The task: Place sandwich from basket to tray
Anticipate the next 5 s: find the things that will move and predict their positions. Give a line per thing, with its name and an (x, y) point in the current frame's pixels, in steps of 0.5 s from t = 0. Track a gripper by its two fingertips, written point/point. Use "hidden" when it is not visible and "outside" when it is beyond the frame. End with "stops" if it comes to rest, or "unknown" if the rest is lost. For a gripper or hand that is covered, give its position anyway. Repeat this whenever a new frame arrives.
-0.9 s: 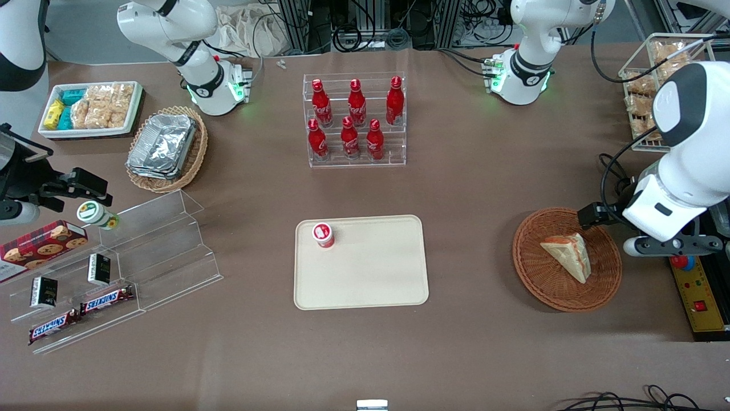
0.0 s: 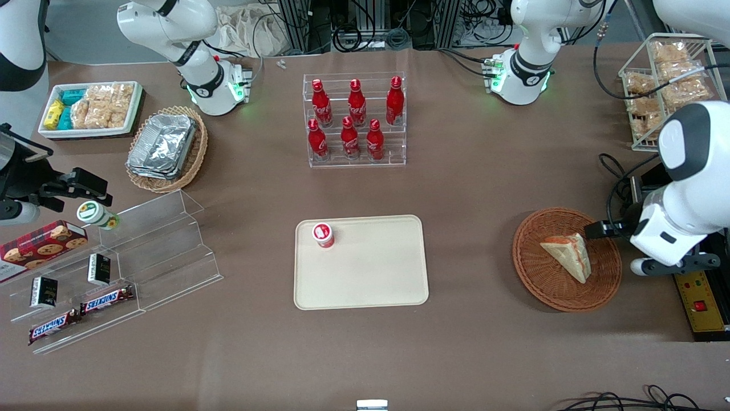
triangular sandwich: (569, 255) (569, 255) (569, 255) (569, 255) (569, 255) (569, 255) (575, 255) (594, 251) (573, 239) hidden hidden
gripper: (588, 237)/(629, 233) (580, 251)/(614, 239) (572, 262)/(598, 243) (562, 262)/(586, 243) (563, 260)/(585, 241) (562, 258)/(579, 242) (568, 253)/(572, 249) (582, 246)/(587, 242) (590, 230)/(596, 227) (477, 224)/(484, 224) (417, 247)/(423, 247)

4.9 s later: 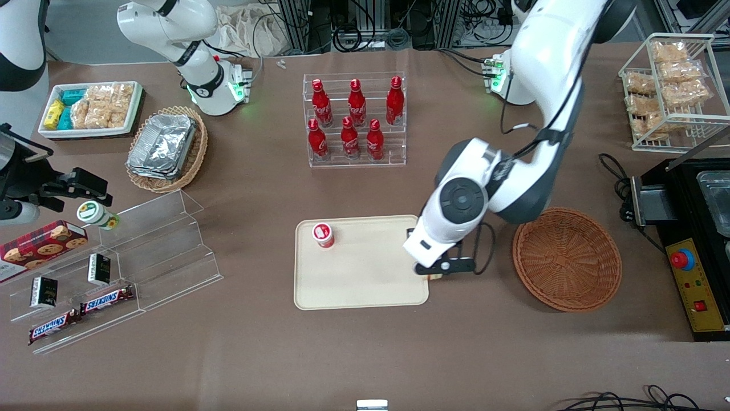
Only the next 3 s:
gripper: (427, 243)/(433, 242) (407, 259)/(412, 259) (401, 258)/(406, 258) (396, 260)/(413, 258) (413, 264)/(446, 259) (485, 251)/(522, 243) (556, 227)/(595, 218)

